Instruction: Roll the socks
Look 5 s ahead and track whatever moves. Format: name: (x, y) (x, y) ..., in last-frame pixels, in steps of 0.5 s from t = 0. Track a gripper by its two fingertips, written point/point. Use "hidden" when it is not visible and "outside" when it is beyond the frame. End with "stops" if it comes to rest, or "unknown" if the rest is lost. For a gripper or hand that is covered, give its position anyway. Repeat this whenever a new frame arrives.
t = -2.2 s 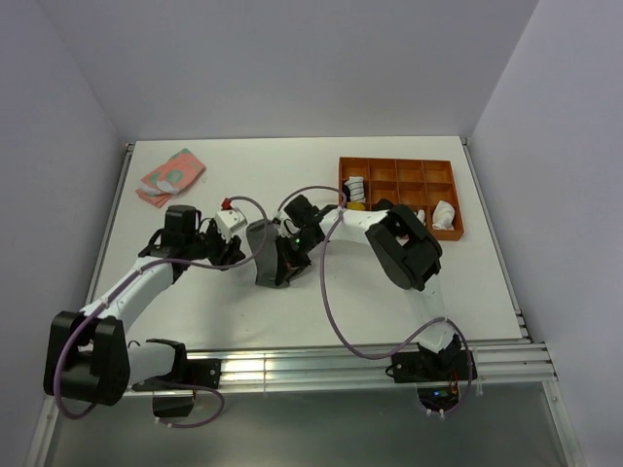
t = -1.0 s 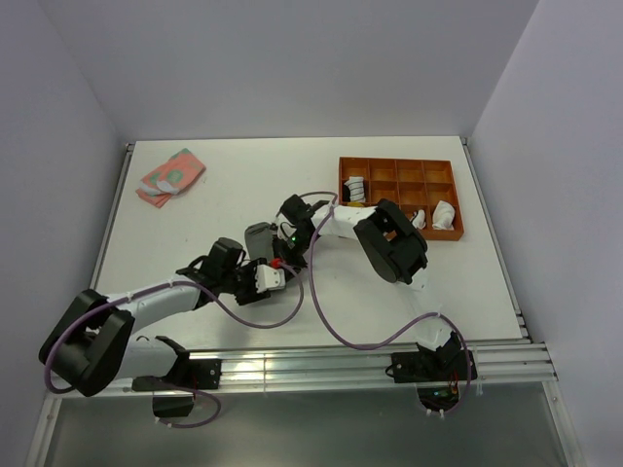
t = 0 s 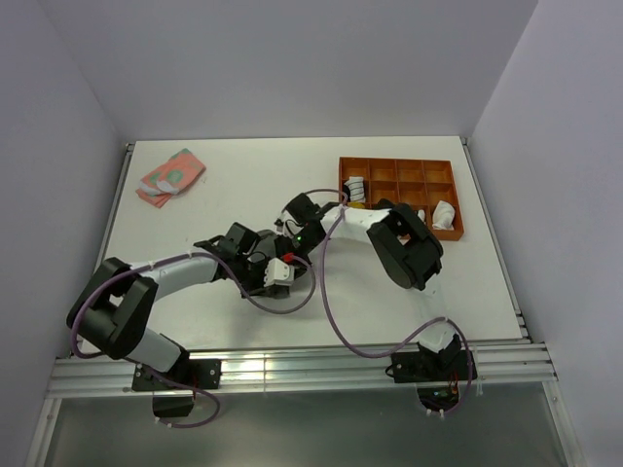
grey sock: (269, 263) (265, 272) (261, 278) (261, 278) (261, 278) (261, 278) (261, 278) (263, 278) (266, 261) (267, 267) (267, 268)
robot's left gripper: (271, 292)/(271, 294) (260, 298)/(260, 299) (255, 305)/(254, 305) (254, 306)/(254, 306) (255, 305)/(255, 306) (256, 304)/(256, 305) (256, 304)/(256, 304) (255, 268)/(255, 270) (238, 254)/(241, 261) (254, 271)/(257, 284) (262, 276)/(263, 289)
robot's right gripper: (275, 284)/(280, 285) (293, 269)/(299, 270) (276, 287)/(283, 282) (255, 307)/(262, 298) (249, 309)/(258, 297) (255, 310)/(262, 301) (261, 306)/(261, 306) (266, 306)/(266, 306) (269, 287)/(269, 287) (275, 291)/(275, 291) (274, 292)/(274, 292)

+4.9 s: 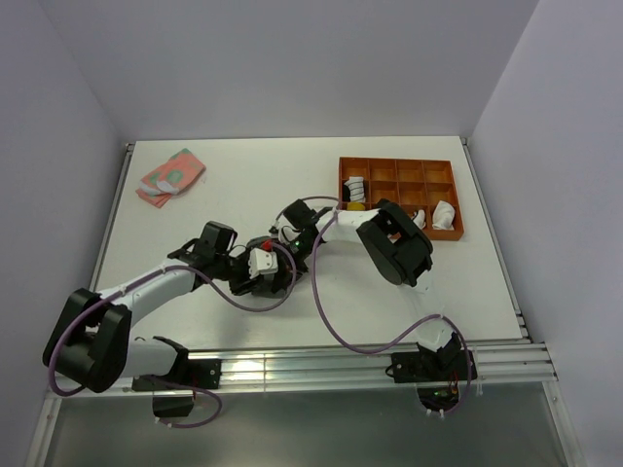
grey sock: (267, 268) (266, 268) (265, 271) (263, 275) (261, 277) (260, 278) (261, 277) (264, 273) (267, 270) stops
robot's left gripper: (261, 275)/(262, 288) (265, 286)/(265, 297) (268, 291)/(269, 293) (256, 295)/(256, 295) (253, 300)/(253, 300) (252, 302)/(252, 302) (252, 302)/(252, 302) (257, 284)/(257, 286) (242, 243)/(243, 244) (240, 249)/(245, 258) (257, 279)/(259, 291)
robot's right gripper: (274, 292)/(274, 292) (274, 292)/(274, 292) (277, 291)/(278, 291) (292, 277)/(300, 276) (261, 291)/(269, 283) (255, 308)/(263, 297) (258, 312)/(265, 301) (262, 304)/(262, 304) (271, 300)/(271, 300) (268, 290)/(268, 290) (269, 290)/(269, 290)

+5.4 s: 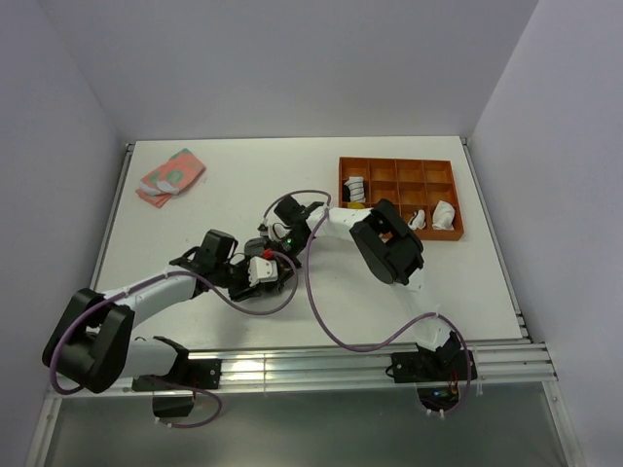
grey sock: (266, 267) (267, 266) (270, 270) (270, 280) (265, 285) stops
robot's left gripper: (259, 281)/(261, 293) (263, 280)/(264, 286) (266, 285)/(266, 285) (261, 295)/(261, 295) (259, 302)/(259, 302) (258, 303)/(258, 303) stops
robot's right gripper: (269, 290)/(269, 290) (270, 291)/(270, 291) (278, 283)/(285, 282) (299, 278)/(308, 276) (272, 289)/(283, 280) (264, 301)/(275, 289) (261, 307)/(272, 294) (244, 320)/(253, 305) (257, 317)/(265, 304) (262, 313)/(270, 300) (267, 309)/(273, 298)

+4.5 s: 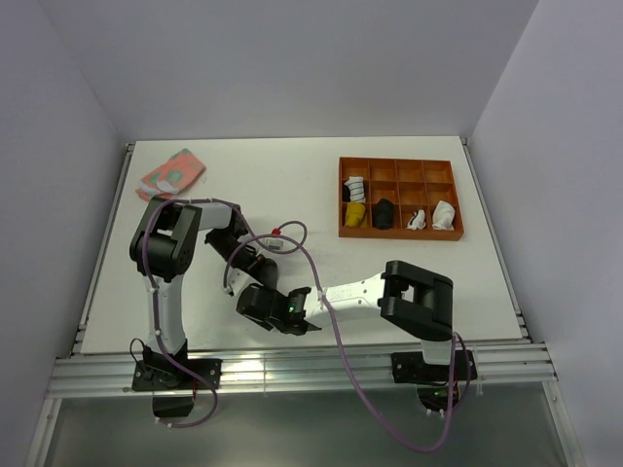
robot's left gripper: (258, 304)/(258, 304) (257, 307)/(257, 307) (259, 302)/(259, 302) (265, 265)/(266, 267) (243, 244)/(245, 246) (238, 244)/(242, 252) (255, 275)/(257, 287) (263, 281)/(264, 293) (266, 283)/(266, 293) (268, 285)/(268, 287) (265, 290)/(265, 291)
robot's right gripper: (262, 312)/(271, 299) (267, 309)/(273, 299) (269, 313)/(269, 313) (278, 316)/(278, 316) (277, 298)/(277, 298) (275, 296)/(275, 296) (273, 293)/(273, 293) (272, 293)/(272, 293) (272, 293)/(272, 293) (276, 289)/(283, 288) (300, 274)/(311, 272)

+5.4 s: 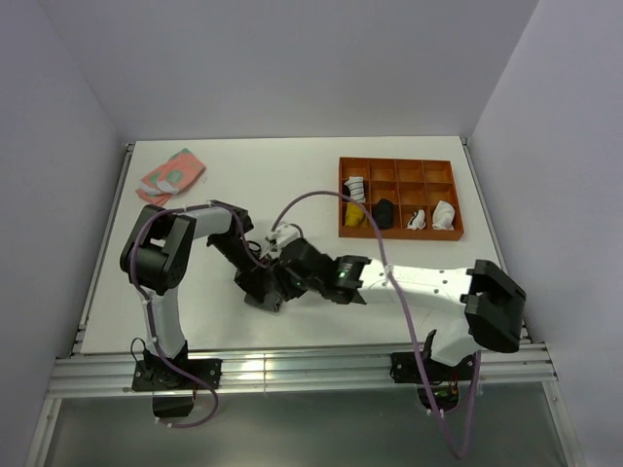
robot's left gripper: (264, 301)/(264, 301) (261, 307)/(261, 307) (261, 306)/(261, 306) (260, 306)/(260, 306) (261, 301)/(261, 302) (259, 265)/(260, 266) (237, 245)/(240, 249) (253, 280)/(254, 290) (259, 286)/(260, 296) (264, 292)/(264, 294) (265, 292)/(265, 294)
robot's right gripper: (277, 285)/(288, 277) (259, 309)/(269, 295) (262, 319)/(272, 304) (265, 316)/(270, 309) (267, 312)/(270, 308) (272, 309)/(275, 307) (269, 302)/(272, 301) (274, 299)/(276, 300) (274, 300)/(276, 300) (276, 300)/(278, 300) (290, 297)/(299, 295)

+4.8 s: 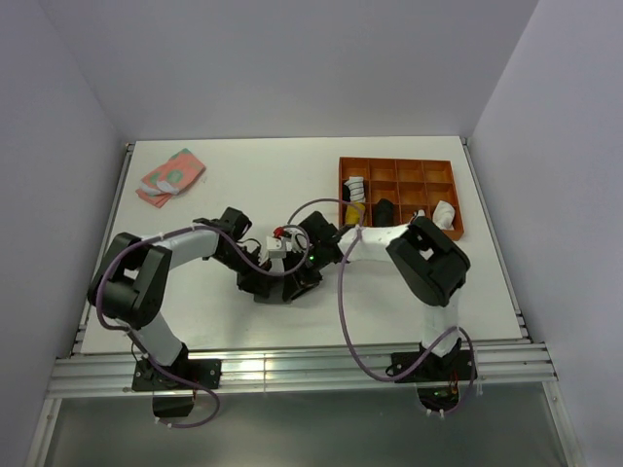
grey sock: (272, 289) (267, 291) (261, 296) (259, 301) (259, 301) (259, 300) (262, 297) stops
robot's left gripper: (268, 293)/(268, 295) (260, 295)/(260, 296) (257, 302)/(257, 302) (253, 307)/(253, 307) (253, 307)/(253, 307) (259, 288)/(260, 290) (244, 258)/(246, 261) (235, 254)/(240, 261) (250, 271)/(252, 281) (253, 283)/(255, 294) (256, 286)/(258, 295)
robot's right gripper: (284, 298)/(291, 297) (296, 292)/(306, 288) (271, 301)/(282, 288) (262, 315)/(270, 300) (264, 314)/(267, 308) (267, 307)/(268, 306) (271, 305)/(272, 303) (270, 300)/(271, 300) stops

